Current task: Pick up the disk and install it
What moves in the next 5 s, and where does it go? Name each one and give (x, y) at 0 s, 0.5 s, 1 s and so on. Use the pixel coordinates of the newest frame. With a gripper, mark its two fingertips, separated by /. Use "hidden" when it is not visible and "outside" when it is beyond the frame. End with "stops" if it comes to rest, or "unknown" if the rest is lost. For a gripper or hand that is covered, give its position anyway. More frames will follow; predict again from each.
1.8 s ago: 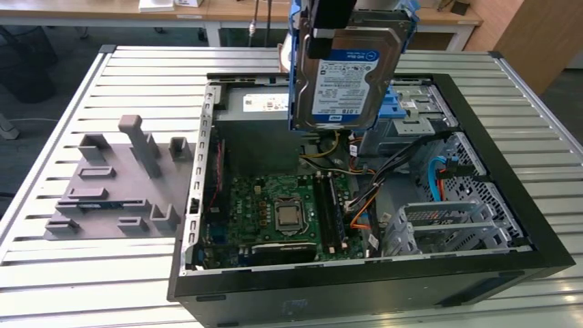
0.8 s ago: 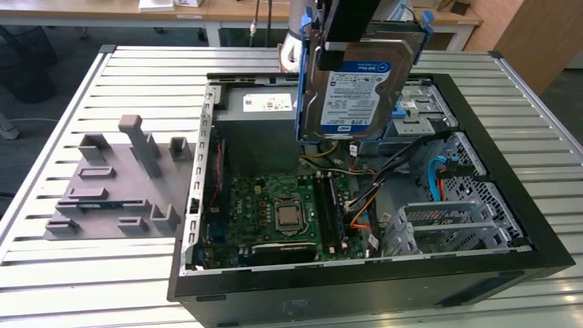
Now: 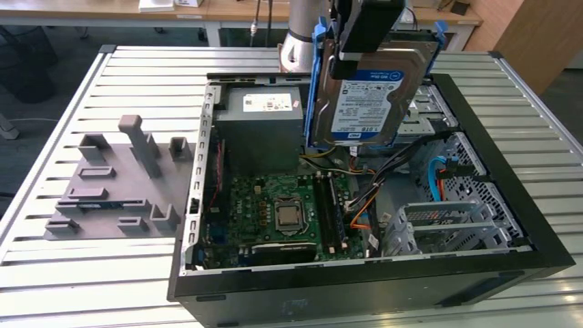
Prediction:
hard drive in blue caddy: (369, 87) (370, 89) (371, 90) (371, 90) (372, 95) (375, 104) (383, 106) (389, 109) (393, 114) (396, 120) (402, 125)
gripper: (337, 59)/(341, 76) (337, 63)/(341, 80) (337, 63)/(341, 81) (337, 63)/(341, 81) (338, 68)/(342, 86) (340, 76)/(345, 94) (349, 77)/(354, 96) (356, 78)/(361, 97) (359, 87)/(364, 107) (360, 91)/(366, 111) (370, 91)/(376, 111)

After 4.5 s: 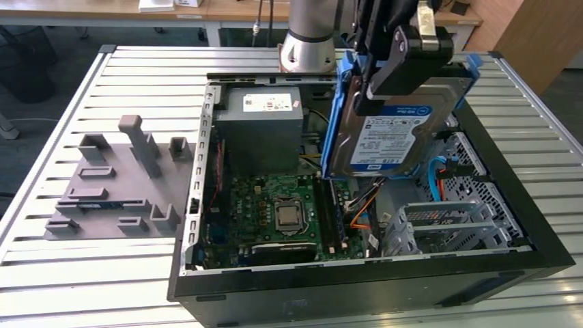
hard drive in blue caddy: (396, 120) (402, 125) (407, 129) (413, 133) (417, 137) (422, 141) (427, 145) (433, 147) (440, 149) (445, 151) (450, 157)
gripper: (360, 91)/(366, 111) (370, 91)/(376, 111) (376, 94)/(382, 114) (378, 104)/(385, 125) (383, 108)/(390, 129) (393, 110)/(400, 131) (395, 116)/(403, 138) (400, 119)/(408, 141) (409, 121)/(418, 142) (415, 123)/(424, 145) (420, 131)/(429, 153)

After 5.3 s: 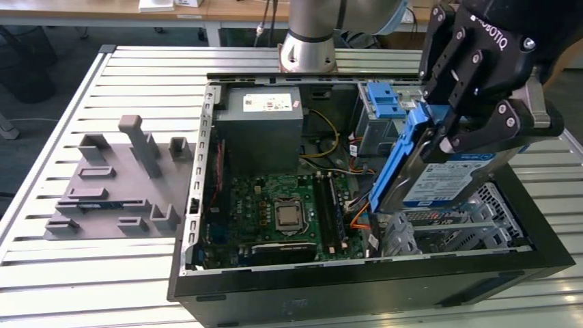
hard drive in blue caddy: (453, 161) (456, 162) (459, 162) (460, 163) (462, 163) (465, 164) (470, 164) (474, 164) (478, 165) stops
gripper: (423, 133)/(432, 156) (430, 134)/(440, 156) (430, 134)/(439, 156) (430, 134)/(440, 157) (434, 135)/(445, 158) (442, 136)/(453, 158) (443, 136)/(454, 158) (450, 136)/(462, 158) (457, 138)/(469, 160) (460, 139)/(472, 161) (462, 139)/(474, 161)

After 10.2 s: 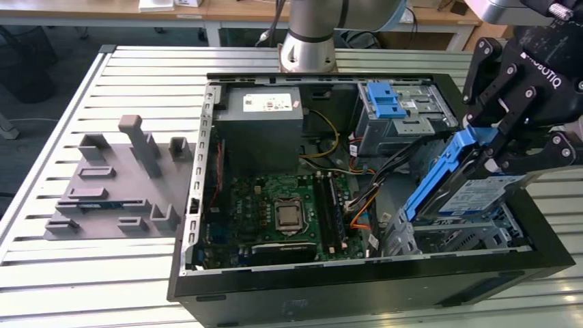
hard drive in blue caddy: (479, 175) (478, 176) (478, 177) (477, 178) (476, 179) (476, 180) (475, 182) (474, 183) (473, 184) stops
gripper: (463, 150)/(474, 172) (462, 151)/(473, 173) (461, 152)/(473, 174) (461, 153)/(472, 175) (460, 155)/(471, 176) (459, 156)/(470, 177) (458, 157)/(469, 179) (458, 158)/(468, 180) (457, 159)/(468, 181) stops

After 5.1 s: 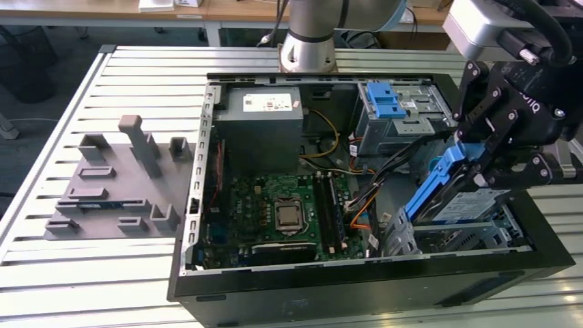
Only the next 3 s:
hard drive in blue caddy: (471, 187) (469, 189) (468, 191) (466, 193) (465, 194) stops
gripper: (455, 163)/(465, 184) (453, 165)/(463, 186) (452, 167)/(462, 188) (451, 168)/(461, 189) (449, 170)/(459, 191) stops

